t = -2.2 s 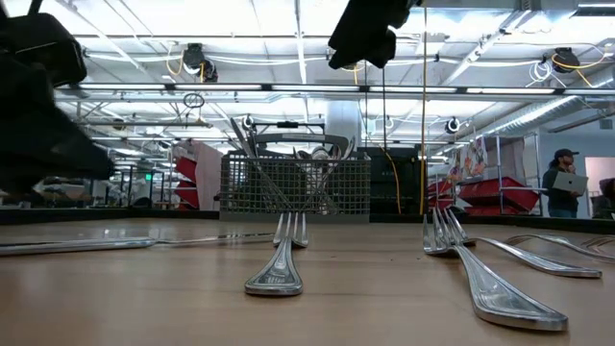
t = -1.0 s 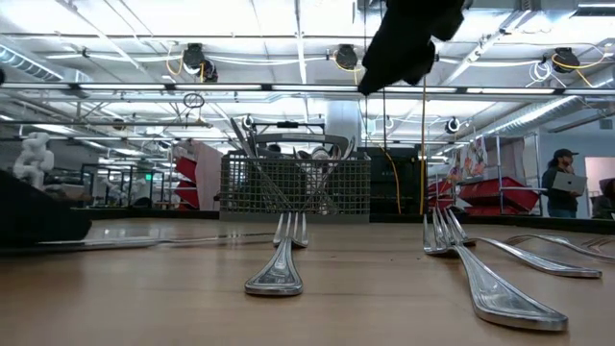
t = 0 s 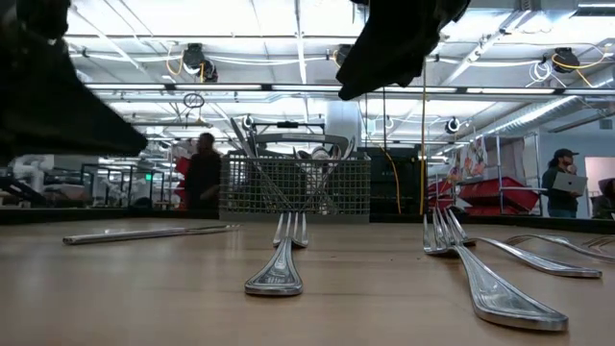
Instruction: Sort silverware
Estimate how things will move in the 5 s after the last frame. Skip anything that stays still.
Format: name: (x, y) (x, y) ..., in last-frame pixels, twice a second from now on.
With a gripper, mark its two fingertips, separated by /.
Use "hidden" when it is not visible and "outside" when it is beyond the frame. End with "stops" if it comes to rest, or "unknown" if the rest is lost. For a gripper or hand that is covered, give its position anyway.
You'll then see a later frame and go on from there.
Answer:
silver table knife: (152, 234) (152, 234) (152, 234) (152, 234) (164, 233) (194, 232) (211, 231) stops
robot's left gripper: (138, 150)/(142, 143) (96, 208)/(101, 206) (137, 90)/(140, 86) (130, 32)/(132, 26) (112, 46)/(113, 42) (109, 49)/(108, 45) (119, 39)/(118, 37) (118, 42)/(117, 39) (116, 44)/(115, 41) (117, 43)/(116, 41) (120, 80)/(121, 77)
robot's right gripper: (339, 80)/(341, 95) (339, 108)/(342, 121) (298, 80)/(301, 93) (196, 92)/(199, 97) (81, 158)/(81, 158) (165, 236)/(165, 236) (281, 234)/(281, 234) (169, 166)/(169, 166) (172, 212)/(172, 212) (194, 233)/(194, 233) (271, 177)/(271, 177)

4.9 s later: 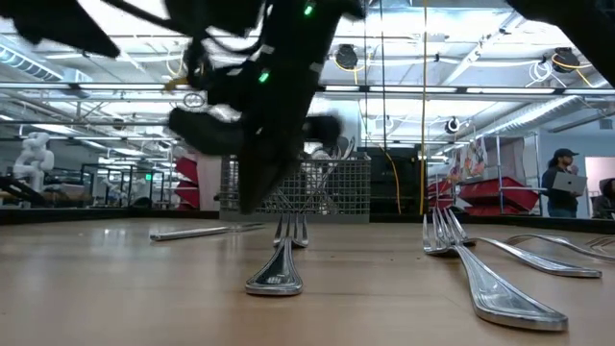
silver table knife: (207, 231) (207, 231) (203, 231) (195, 232) (187, 232) (187, 232) (182, 232) (155, 236) (159, 236) stops
robot's left gripper: (119, 57)/(119, 54) (181, 118)/(184, 113) (199, 177)/(205, 168) (161, 210)/(161, 209) (174, 237)/(175, 237) (166, 247)/(166, 247) (134, 266)/(134, 266) (61, 291)/(61, 291) (113, 185)/(113, 185) (96, 167)/(96, 167) (74, 236)/(74, 236)
robot's right gripper: (249, 205)/(249, 205) (303, 43)/(304, 43) (282, 151)/(282, 151) (278, 159)/(278, 159) (276, 157)/(276, 157) (272, 171)/(274, 173) (265, 166)/(269, 170) (260, 204)/(266, 212) (258, 201)/(264, 210) (255, 199)/(260, 207) (253, 197)/(258, 205)

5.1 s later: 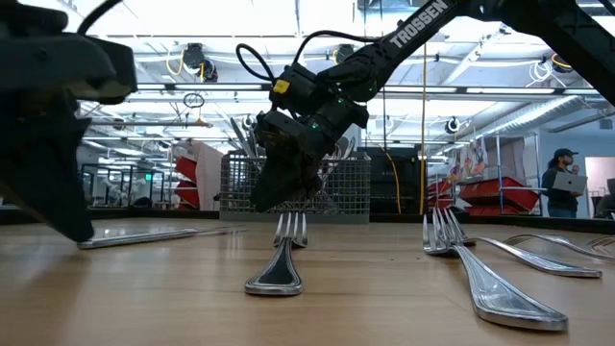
silver table knife: (161, 236) (146, 235) (143, 235) (163, 234) (163, 234) (163, 234) (203, 232) (244, 228) (234, 229) stops
robot's left gripper: (81, 237)/(81, 237) (90, 242)/(90, 242) (68, 252)/(68, 252) (77, 209)/(77, 209) (137, 170)/(137, 170) (132, 228)/(132, 228) (212, 229)/(212, 229) (251, 197)/(251, 197) (202, 132)/(202, 132) (165, 162)/(165, 162) (157, 188)/(157, 188)
robot's right gripper: (253, 197)/(258, 205) (258, 197)/(264, 205) (236, 186)/(243, 197) (233, 184)/(241, 196) (222, 177)/(227, 189) (250, 105)/(250, 105) (308, 32)/(308, 32) (321, 94)/(321, 94) (310, 188)/(310, 188) (300, 166)/(300, 166) (302, 162)/(304, 166)

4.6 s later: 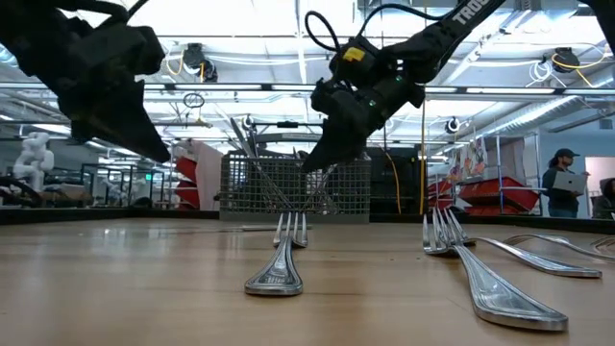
silver table knife: (234, 229) (234, 229) (234, 229) (234, 229) (234, 229) (233, 229) (231, 229) (230, 229) (226, 228) (223, 228) (221, 228)
robot's left gripper: (167, 159)/(167, 159) (156, 189)/(157, 188) (157, 181)/(158, 180) (148, 175)/(149, 173) (145, 175)/(147, 174) (144, 176)/(146, 174) (118, 178)/(120, 176) (132, 185)/(142, 172) (120, 219)/(106, 230) (132, 222)/(122, 237) (137, 231)/(129, 248)
robot's right gripper: (303, 166)/(303, 167) (305, 166)/(306, 168) (305, 192)/(305, 192) (305, 208)/(305, 208) (302, 214)/(302, 214) (302, 224)/(302, 224) (298, 225)/(298, 225) stops

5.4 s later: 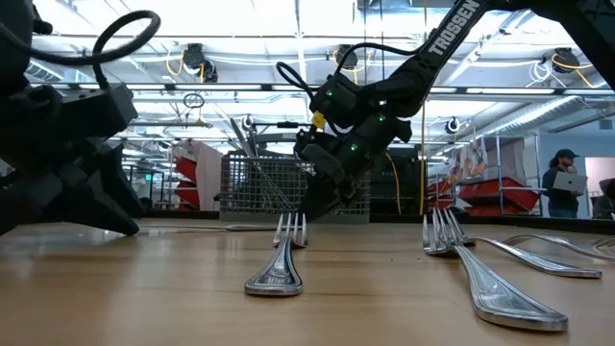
silver table knife: (219, 228) (225, 227) (231, 226) stops
robot's left gripper: (136, 229)/(127, 246) (126, 214)/(121, 230) (97, 208)/(113, 210) (112, 210)/(127, 198) (136, 192)/(150, 178) (136, 201)/(151, 189) (135, 205)/(151, 193) (142, 209)/(157, 198) stops
robot's right gripper: (296, 225)/(296, 225) (297, 226)/(297, 226) (288, 202)/(288, 202) (285, 201)/(285, 201) (277, 188)/(277, 188) (290, 202)/(290, 202) (294, 231)/(294, 231) (288, 191)/(288, 191) (286, 204)/(286, 204) (283, 224)/(283, 224) (265, 179)/(265, 179)

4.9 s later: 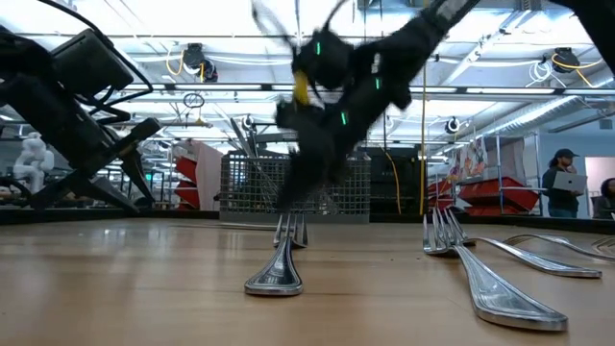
silver table knife: (233, 226) (233, 226) (233, 226) (233, 226) (233, 226) (234, 226) (239, 226) (247, 226) (255, 226) (250, 226) (248, 226)
robot's left gripper: (139, 212)/(155, 201) (140, 212)/(155, 201) (142, 210)/(157, 199) (151, 204)/(165, 192) stops
robot's right gripper: (276, 206)/(276, 206) (263, 175)/(267, 176) (250, 197)/(257, 200) (281, 219)/(287, 219) (260, 186)/(268, 190) (267, 251)/(277, 251) (278, 257)/(278, 257) (290, 225)/(290, 225) (294, 211)/(300, 211) (304, 229)/(316, 227) (300, 260)/(312, 257)

